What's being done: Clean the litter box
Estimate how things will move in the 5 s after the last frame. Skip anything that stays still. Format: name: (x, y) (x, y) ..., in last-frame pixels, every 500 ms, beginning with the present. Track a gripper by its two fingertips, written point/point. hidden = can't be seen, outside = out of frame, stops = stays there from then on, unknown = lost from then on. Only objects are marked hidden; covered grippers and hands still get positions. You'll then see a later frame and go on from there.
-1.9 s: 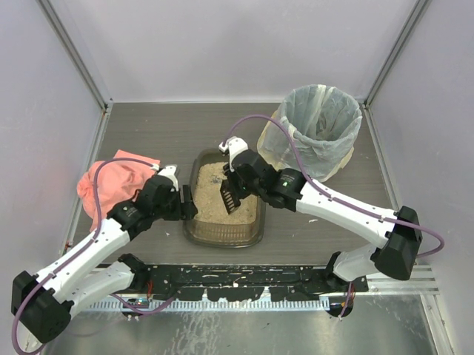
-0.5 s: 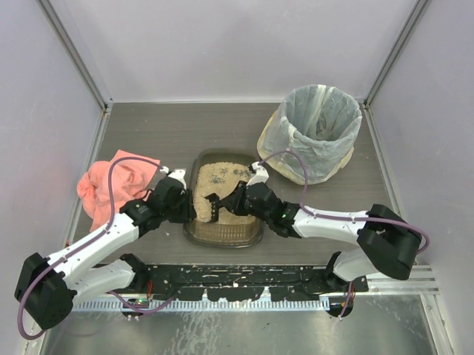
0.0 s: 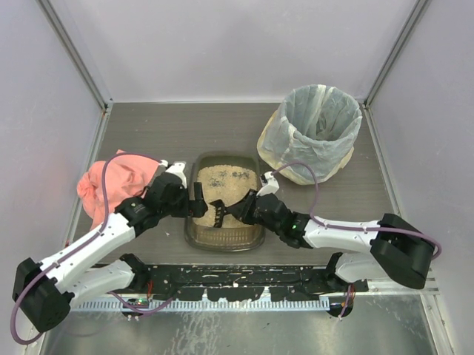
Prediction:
black slotted litter scoop: (226, 212) (235, 212) (236, 212) (240, 204) (244, 195) (244, 193) (242, 192) (242, 191) (243, 188) (242, 188) (241, 186)
robot's left gripper: (183, 206)/(206, 207) (174, 201)/(200, 202) (170, 198)/(197, 200) (167, 195)/(194, 197) (165, 195)/(192, 197) stops
robot's right gripper: (228, 209)/(231, 210) (239, 210)/(241, 211) (251, 208)/(253, 209) (260, 196)/(261, 197) (262, 195)/(263, 196) (265, 192)/(266, 193) (265, 189)/(265, 190) (265, 187)/(266, 188) (263, 189)/(264, 189) (262, 187)/(263, 187) (262, 184)/(262, 185)

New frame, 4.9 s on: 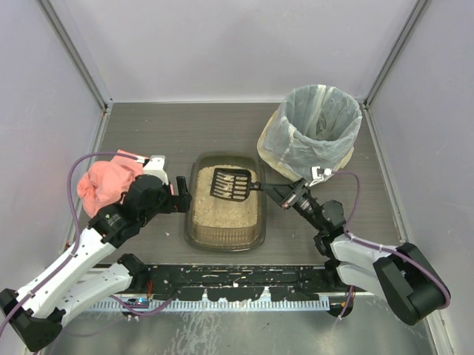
black slotted litter scoop: (241, 186) (242, 185) (244, 183) (242, 186) (246, 179) (275, 127) (322, 95) (315, 120) hidden hidden hidden
robot's right gripper: (262, 185)/(262, 185) (262, 184)/(263, 185) (263, 183)/(263, 184) (257, 188)/(259, 187) (262, 182)/(263, 181) (284, 133)/(285, 134) (336, 99)/(339, 100) (317, 110)/(322, 109) (322, 115)/(327, 113) (313, 122)/(317, 120) (313, 131)/(316, 129)

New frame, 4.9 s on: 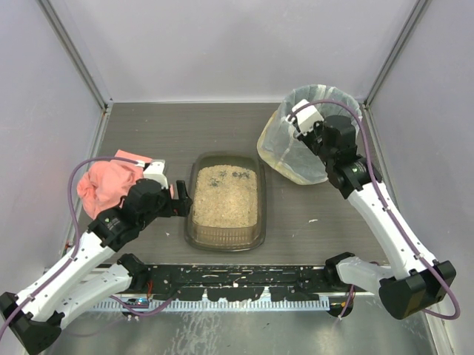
black slotted litter scoop: hidden (317, 123) (314, 122) (312, 121) (316, 116) (345, 93) (284, 133) (247, 188) (232, 208) (233, 211) (233, 213)
robot's right gripper: (313, 131)/(316, 128) (307, 130)/(309, 126) (296, 140)/(298, 136) (297, 142)/(299, 139) (307, 120)/(311, 117) (345, 108)/(350, 108) (296, 139)/(300, 137) (259, 188)/(261, 187) (243, 205)/(246, 205) (254, 198)/(264, 198) (285, 191)/(306, 194)

